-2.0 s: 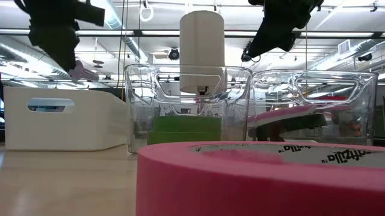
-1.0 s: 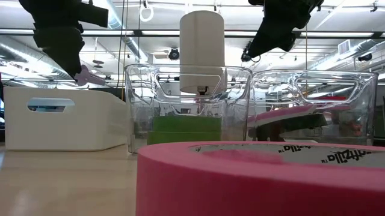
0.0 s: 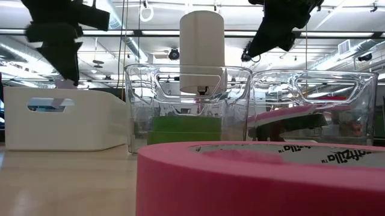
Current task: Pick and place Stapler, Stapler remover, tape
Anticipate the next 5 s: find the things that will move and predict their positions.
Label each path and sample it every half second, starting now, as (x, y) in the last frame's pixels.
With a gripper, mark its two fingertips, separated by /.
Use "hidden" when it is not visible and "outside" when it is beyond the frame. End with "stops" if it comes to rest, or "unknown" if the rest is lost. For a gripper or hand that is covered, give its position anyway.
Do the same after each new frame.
pink tape roll: (274, 183) (274, 183) (274, 183) (274, 183) (274, 183) (274, 183) (274, 183) (274, 183) (276, 183) (280, 182) (287, 181)
robot's left gripper: (80, 82)/(79, 87) (91, 83)/(93, 85) (135, 5)/outside (141, 31)/outside (155, 39)/(146, 6) (146, 53)/(136, 27) (145, 55)/(135, 30) stops
robot's right gripper: (251, 53)/(251, 55) (252, 60)/(252, 62) (258, 65)/(258, 68) outside outside outside outside outside/(324, 66) outside/(329, 88) outside outside/(343, 184)

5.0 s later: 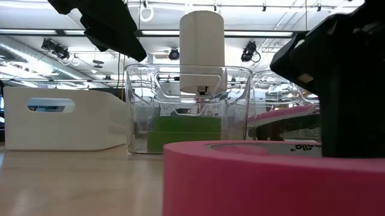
pink tape roll: (287, 181) (292, 176) (298, 69) (261, 62) (225, 56) (188, 49) (191, 63) (194, 76) (188, 102) (186, 107) (186, 107)
robot's left gripper: (144, 56)/(134, 31) (144, 56)/(134, 32) (144, 56)/(134, 32) (144, 56)/(134, 32) (144, 56)/(134, 32) (142, 59)/(131, 36) (142, 59)/(132, 36) (143, 59)/(132, 37) (143, 59)/(132, 37) (155, 51)/(142, 35) outside
robot's right gripper: outside/(343, 184) outside/(353, 194) outside/(383, 63) outside (172, 6)/(173, 14) (179, 38)/(180, 43) (182, 64)/(184, 68) (182, 68)/(184, 72) (177, 59)/(182, 73) (176, 7)/(176, 24) outside

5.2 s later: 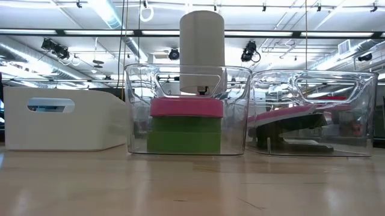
robot's left gripper: outside outside outside outside (149, 40)/(154, 30) (123, 75)/(124, 69) (105, 102)/(104, 99) (107, 73)/(107, 64) (105, 53)/(104, 40) stops
robot's right gripper: outside outside outside outside (289, 60)/(280, 68) (269, 66)/(268, 69) (278, 55)/(279, 59) (297, 36)/(292, 43) (300, 48)/(297, 54) (341, 29)/(325, 40) (334, 47)/(321, 56)

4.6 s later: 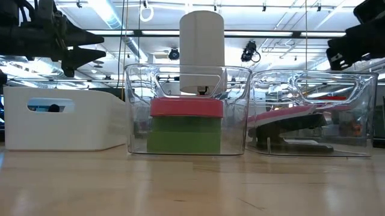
robot's left gripper: (105, 53)/(104, 40) (105, 53)/(104, 40) (105, 53)/(104, 40) (105, 52)/(103, 39) (105, 52)/(103, 39) (105, 52)/(103, 39) (105, 54)/(103, 42) (96, 44)/(79, 40) (98, 47)/(82, 40) (95, 41)/(76, 33) (94, 37)/(76, 28)
robot's right gripper: (347, 32)/(330, 43) (333, 35)/(319, 43) (331, 28)/(317, 38) (330, 29)/(316, 39) (310, 40)/(303, 47) stops

